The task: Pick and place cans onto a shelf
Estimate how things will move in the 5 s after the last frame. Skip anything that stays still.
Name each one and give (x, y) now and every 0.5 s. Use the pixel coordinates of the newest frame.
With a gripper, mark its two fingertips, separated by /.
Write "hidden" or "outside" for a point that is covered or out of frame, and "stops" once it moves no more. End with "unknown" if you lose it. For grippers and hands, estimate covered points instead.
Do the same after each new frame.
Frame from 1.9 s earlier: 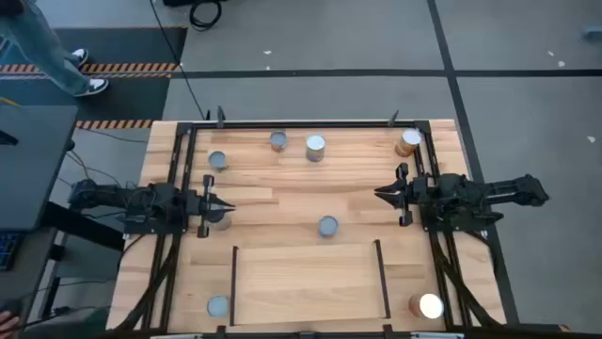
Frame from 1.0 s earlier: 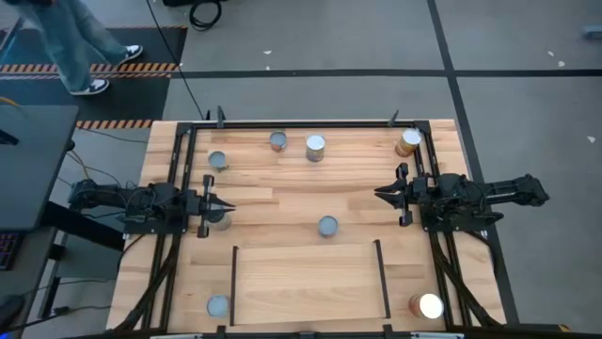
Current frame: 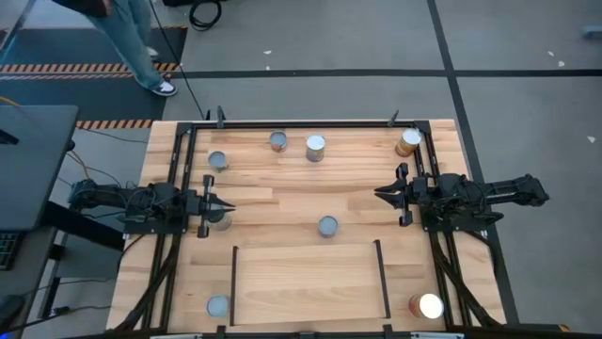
robot's right gripper: (374, 193)/(374, 189) (374, 193)/(374, 189) (374, 193)/(374, 189) (379, 187)/(379, 183) (402, 155)/(401, 153) (401, 126)/(404, 126) (364, 126)/(379, 127) (393, 125)/(414, 132) (408, 128)/(427, 140) (402, 131)/(420, 143) (405, 136)/(421, 145)

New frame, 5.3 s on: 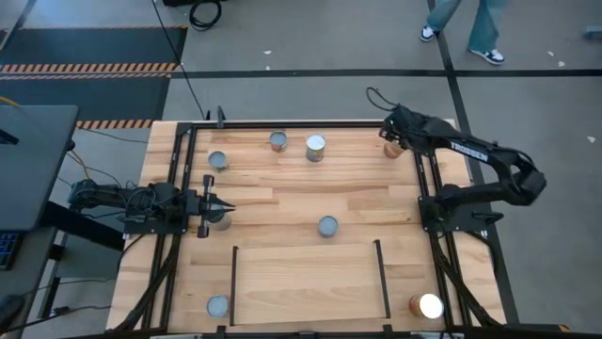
orange labeled can: (397, 145) (358, 161) (340, 230) (354, 258) stops
robot's right gripper: (392, 135)/(408, 143) (351, 154)/(369, 152) (333, 227)/(349, 214) (340, 258)/(359, 245) (343, 262)/(360, 242) (353, 259)/(369, 235) (409, 308)/(406, 273) (439, 334)/(436, 300) (439, 323)/(433, 292) (432, 321)/(427, 291) (438, 331)/(433, 305)

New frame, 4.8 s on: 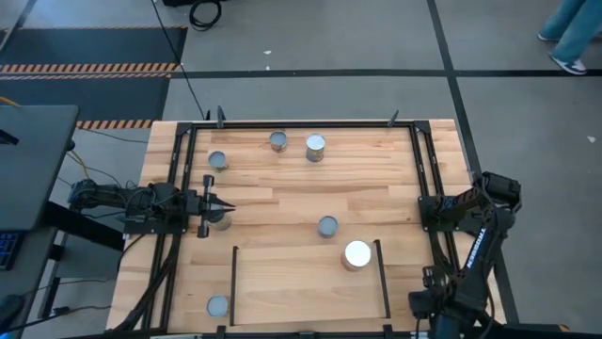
orange labeled can: hidden (395, 324) (387, 316) (377, 307) (367, 298) (366, 298) (364, 295) stops
robot's right gripper: (437, 318)/(432, 294) outside/(415, 313) (380, 311)/(370, 282) (389, 312)/(371, 288) (384, 309)/(367, 283) (375, 315)/(358, 288) (374, 309)/(358, 279) (360, 283)/(355, 253) (360, 289)/(358, 259) stops

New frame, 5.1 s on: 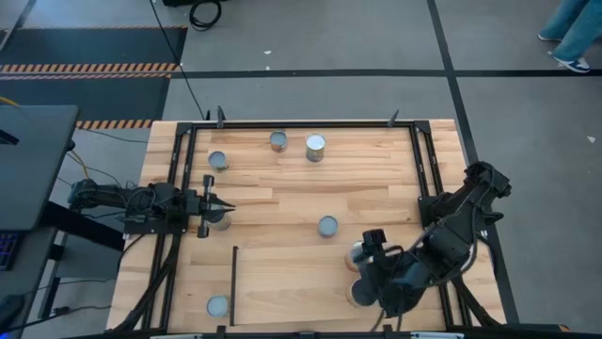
robot's right gripper: (363, 293)/(355, 262) (367, 300)/(358, 270) (363, 297)/(355, 265) (358, 282)/(355, 250) (317, 213)/(323, 185) (284, 157)/(303, 140) (306, 190)/(327, 179) (311, 220)/(334, 215) (319, 225)/(341, 219) (319, 234)/(340, 228) (317, 227)/(334, 223)

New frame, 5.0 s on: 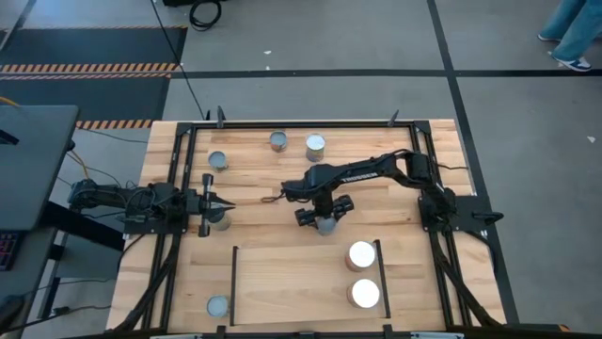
short gray-lidded can: (325, 224) (306, 197) (324, 249) (326, 250) (322, 258) (320, 258) (320, 259) (323, 266) stops
robot's left gripper: (236, 205)/(236, 207) (236, 205)/(236, 207) (234, 202)/(233, 204) (231, 198)/(231, 200) (231, 197)/(231, 199) (225, 192)/(224, 194) (219, 188)/(218, 190) stops
robot's right gripper: (317, 227)/(334, 223) (296, 202)/(315, 200) (314, 253)/(334, 248) (319, 257)/(335, 244) (313, 268)/(330, 251) (291, 254)/(304, 234) (298, 266)/(308, 245) (303, 276)/(312, 256) (291, 214)/(301, 195) (290, 159)/(303, 140) (327, 152)/(341, 137)

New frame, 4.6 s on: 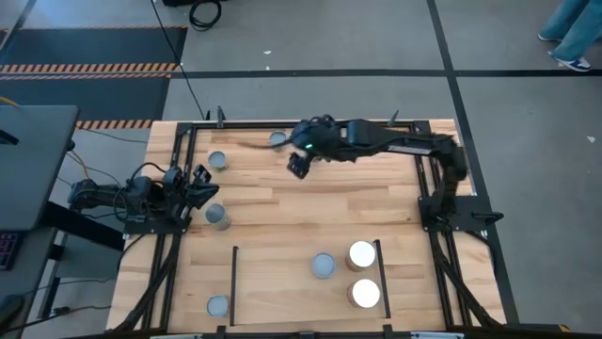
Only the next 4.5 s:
yellow-green labeled can: hidden (315, 148) (315, 148) (315, 148) (315, 148) (313, 145) (308, 146) (289, 185) (282, 256) (284, 263)
robot's right gripper: (291, 154)/(305, 135) (327, 151)/(341, 137) (314, 162)/(326, 145) (309, 146)/(325, 133) (307, 145)/(323, 133) (305, 150)/(320, 138) (302, 141)/(312, 132) (281, 193)/(285, 173) (275, 275)/(273, 250) (280, 272)/(282, 248)

